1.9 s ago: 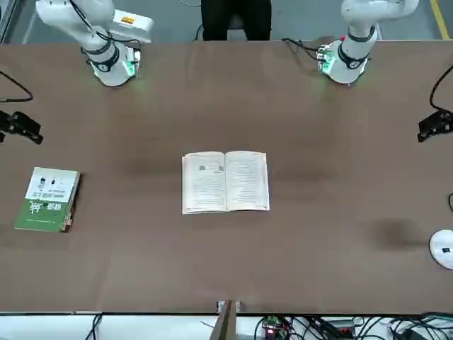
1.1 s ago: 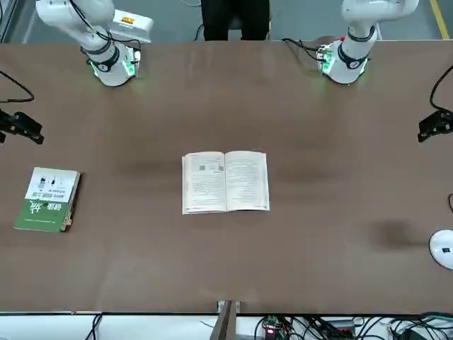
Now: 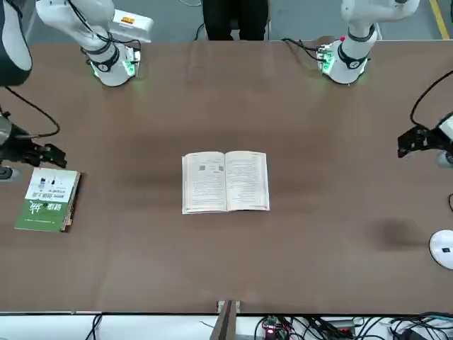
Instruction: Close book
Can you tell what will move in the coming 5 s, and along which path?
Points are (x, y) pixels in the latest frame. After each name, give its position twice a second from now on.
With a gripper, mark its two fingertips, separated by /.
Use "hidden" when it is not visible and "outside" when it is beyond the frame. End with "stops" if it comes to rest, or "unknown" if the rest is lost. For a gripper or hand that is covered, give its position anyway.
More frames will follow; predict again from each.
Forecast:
left gripper: (66, 163)/(64, 167) (74, 170)/(72, 174) (95, 175)/(93, 178) (114, 178)/(111, 180) (131, 177)/(128, 179) (144, 180)/(141, 182) (156, 185)/(153, 186) (165, 186)/(162, 187) (172, 186)/(169, 188) (179, 188)/(176, 189) (186, 187)/(183, 188)
right gripper: (399, 152)/(400, 157) (367, 164)/(369, 169) (332, 171)/(333, 176) (303, 178)/(305, 183) (286, 184)/(288, 189) (278, 186)/(280, 191) (275, 188)/(277, 192) (269, 189)/(271, 194) (263, 191)/(265, 195) stops

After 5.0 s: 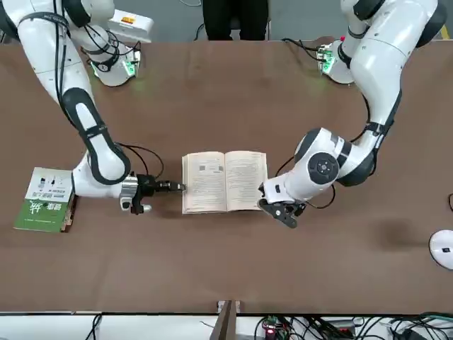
right gripper: (260, 191)/(262, 196) (259, 192)/(261, 197) (258, 193)/(261, 198) (257, 193)/(260, 198) (256, 193)/(259, 198) (255, 193)/(258, 198) (254, 193)/(256, 198) (252, 193)/(255, 198) (251, 194)/(254, 199) stops

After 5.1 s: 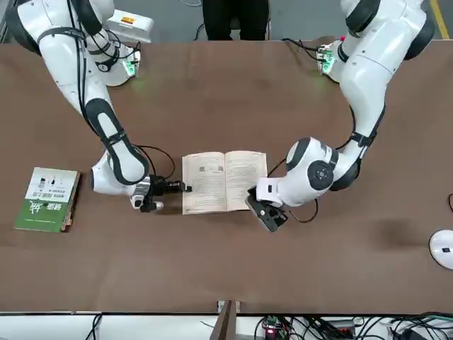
right gripper: (248, 194)/(251, 200) (248, 200)/(251, 202) (248, 202)/(252, 203) (244, 203)/(250, 204) (241, 202)/(248, 205) (239, 202)/(246, 205) stops

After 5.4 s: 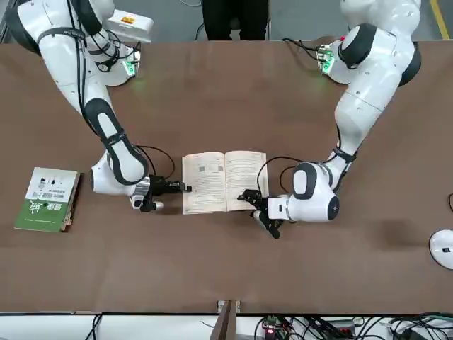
right gripper: (237, 198)/(245, 207) (239, 198)/(245, 207) (240, 195)/(244, 207) (240, 194)/(242, 207) (238, 194)/(239, 208) (237, 195)/(236, 208) (235, 194)/(234, 208) (235, 194)/(233, 208) (235, 193)/(233, 207) (233, 192)/(232, 206) (228, 190)/(230, 204)

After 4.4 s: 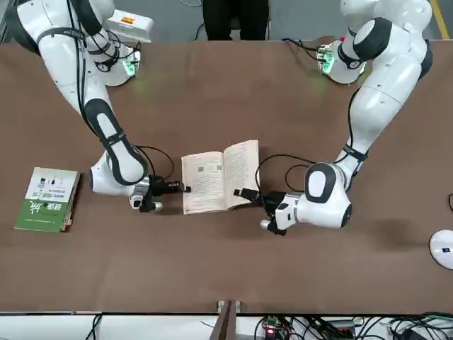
white book with blue title: (221, 178) (219, 178) (217, 177) (214, 177) (212, 177) (209, 177) (207, 179) (204, 181) stops
left gripper: (191, 189)/(188, 190) (191, 189)/(188, 190) (191, 189)/(188, 190) (191, 189)/(187, 190) (191, 189)/(187, 190) (190, 189)/(187, 190) (187, 189)/(184, 190) (184, 190)/(181, 191) (177, 190)/(174, 191) (164, 190)/(161, 192) (149, 189)/(146, 192)
right gripper: (234, 193)/(232, 207) (229, 190)/(230, 205) (226, 188)/(229, 203) (222, 187)/(226, 200) (218, 186)/(223, 196) (213, 184)/(221, 193) (212, 184)/(220, 192) (211, 184)/(219, 190) (217, 185)/(223, 191) (231, 189)/(236, 197) (251, 189)/(255, 199)

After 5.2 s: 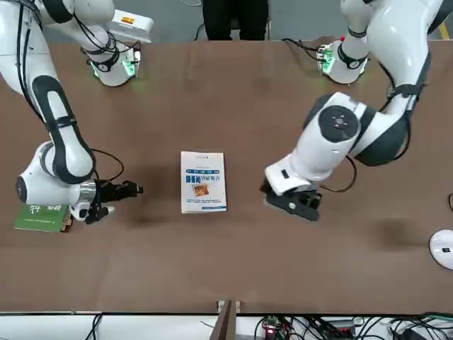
left gripper: (143, 189)/(140, 192) (125, 197)/(123, 200) (109, 202)/(108, 205) (91, 203)/(89, 208) (72, 197)/(70, 202) (53, 169)/(51, 174) (39, 143)/(36, 148) (43, 123)/(40, 129) (45, 120)/(42, 126) (47, 121)/(44, 127) (48, 123)/(45, 128)
right gripper: (260, 189)/(265, 199) (310, 204)/(314, 212) (359, 205)/(362, 211) (367, 187)/(369, 193) (379, 169)/(381, 174) (389, 145)/(391, 150) (398, 125)/(400, 131) (401, 122)/(403, 128) stops

